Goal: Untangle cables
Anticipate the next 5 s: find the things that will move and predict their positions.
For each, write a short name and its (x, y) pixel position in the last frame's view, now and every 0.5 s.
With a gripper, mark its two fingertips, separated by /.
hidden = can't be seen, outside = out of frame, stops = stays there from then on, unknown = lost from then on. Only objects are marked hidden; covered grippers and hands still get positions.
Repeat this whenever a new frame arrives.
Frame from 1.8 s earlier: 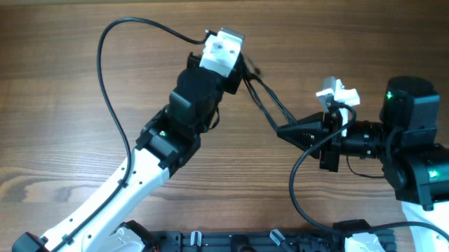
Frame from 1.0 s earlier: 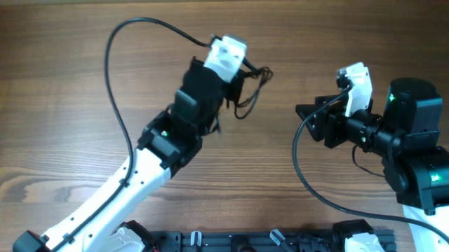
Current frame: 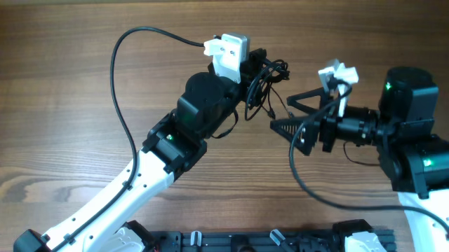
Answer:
tangled black cables: (265, 85) (267, 87) (273, 92) (281, 95) (289, 86) (275, 81) (258, 78) (240, 72) (230, 66) (224, 64) (232, 99)
robot's left gripper: (265, 51)/(265, 51) (268, 50)/(268, 50) (285, 60)/(286, 60) (293, 62)/(293, 63) (295, 64)/(295, 64) (264, 44)/(264, 44) (222, 26)/(222, 26) (177, 4)/(177, 4) outside outside (190, 26)/(191, 26)
robot's right gripper: (272, 123)/(288, 100) (273, 96)/(280, 109) (275, 97)/(278, 110) (279, 90)/(283, 103) (283, 89)/(284, 92) (279, 92)/(279, 92) (274, 102)/(274, 102) (275, 110)/(275, 110) (274, 113)/(274, 113) (277, 113)/(278, 113) (278, 103)/(299, 119)

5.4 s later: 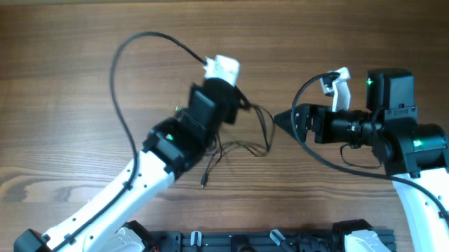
tangled black cables: (240, 136) (266, 151) (270, 148) (269, 141) (268, 135) (269, 140) (270, 146) (268, 146) (264, 142) (261, 134) (274, 125)
robot's left gripper: (226, 82)/(226, 82) (258, 107)/(258, 107) (262, 108)/(262, 108) (257, 114)/(258, 114) (251, 111)/(252, 111) (241, 107)/(241, 107) (260, 107)/(260, 107) (279, 98)/(279, 98) (292, 95)/(292, 95) (292, 83)/(292, 83) (228, 46)/(275, 79)
robot's right gripper: (276, 119)/(300, 119) (277, 148)/(299, 132) (297, 135)/(297, 134) (302, 130)/(302, 130) (289, 136)/(316, 127) (278, 135)/(299, 118) (284, 109)/(312, 93) (276, 127)/(298, 108) (272, 141)/(283, 115) (273, 121)/(273, 120) (291, 98)/(293, 98)

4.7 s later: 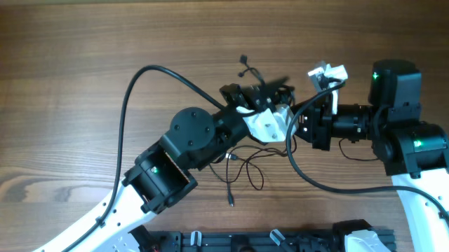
tangled black cables: (261, 131) (282, 121) (283, 122) (280, 124) (279, 124) (280, 122) (275, 121) (271, 120) (274, 124) (277, 127) (278, 124)
robot's left gripper: (286, 75)/(292, 86) (218, 61)/(266, 82) (273, 89)/(308, 111) (285, 85)/(305, 96) (285, 84)/(285, 84) (280, 84)/(280, 84) (271, 80)/(271, 80) (289, 90)/(289, 90) (299, 102)/(300, 102) (306, 108)/(306, 108) (293, 96)/(293, 96)
robot's right gripper: (274, 117)/(275, 116) (301, 92)/(302, 92) (302, 94)/(303, 94) (301, 99)/(302, 99) (302, 101)/(303, 101) (306, 108)/(307, 107) (296, 106)/(327, 86) (297, 109)/(326, 79) (301, 99)/(319, 79) (300, 99)/(319, 79) (307, 97)/(308, 95)

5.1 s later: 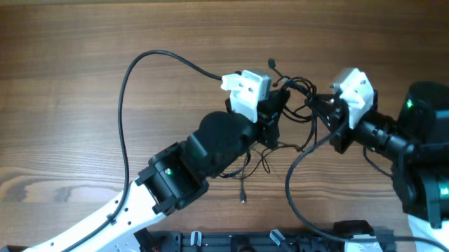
tangled black cables: (279, 123) (275, 125) (255, 111) (259, 115) (266, 120) (251, 121) (237, 119) (245, 120) (251, 122) (235, 119) (220, 102)
robot's left gripper: (286, 91)/(287, 91) (275, 89)/(275, 90) (238, 76)/(238, 76) (263, 83)/(263, 83) (270, 86)/(270, 86) (261, 93)/(261, 93) (234, 87)/(234, 87) (253, 83)/(253, 83) (269, 93)/(269, 93) (243, 81)/(243, 81) (197, 58)/(198, 58)
robot's right gripper: (309, 99)/(310, 98) (308, 107)/(309, 106) (307, 111)/(311, 106) (304, 112)/(341, 86) (292, 102)/(321, 79) (312, 86)/(350, 79) (291, 92)/(319, 80) (281, 115)/(287, 93) (284, 106)/(284, 97) (286, 107)/(286, 107) (286, 105)/(286, 103)

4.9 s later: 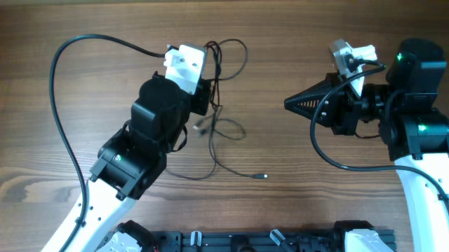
tangled black cables: (218, 102) (226, 99) (247, 110) (242, 112) (233, 113) (240, 116) (250, 122) (255, 124) (254, 123) (250, 127) (249, 127)
robot's left gripper: (199, 59)/(199, 59) (225, 64)/(225, 64) (258, 81)/(259, 81) (245, 79)/(245, 79) (232, 75)/(232, 75) (241, 81)/(241, 81) (269, 91)/(269, 91) (255, 84)/(255, 84) (236, 96)/(236, 96) (244, 113)/(244, 113) (247, 109)/(247, 109)
robot's right gripper: (286, 104)/(286, 104) (280, 90)/(292, 81) (292, 85)/(323, 92) (320, 93)/(357, 105) (340, 87)/(381, 101) (284, 103)/(315, 91) (272, 104)/(289, 83) (277, 98)/(277, 98) (273, 101)/(273, 100) (272, 84)/(275, 79) (274, 106)/(287, 91)

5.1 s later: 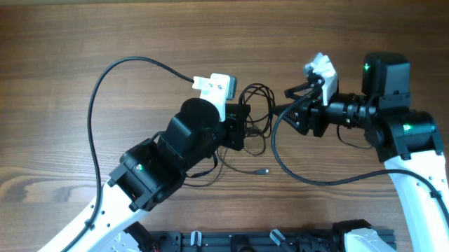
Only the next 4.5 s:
robot's left gripper: (248, 107)/(248, 107) (250, 104)/(250, 104) (258, 102)/(258, 102) (262, 102)/(262, 102) (263, 104)/(263, 104) (261, 103)/(261, 103) (258, 104)/(258, 104) (254, 104)/(254, 104) (244, 101)/(244, 101) (255, 104)/(255, 104)
robot's right gripper: (274, 109)/(286, 94) (272, 115)/(283, 93) (267, 119)/(271, 100) (268, 115)/(274, 97) (273, 101)/(281, 88) (277, 95)/(278, 95) (296, 85)/(296, 85) (281, 96)/(306, 89) (270, 99)/(292, 84) (268, 94)/(289, 76)

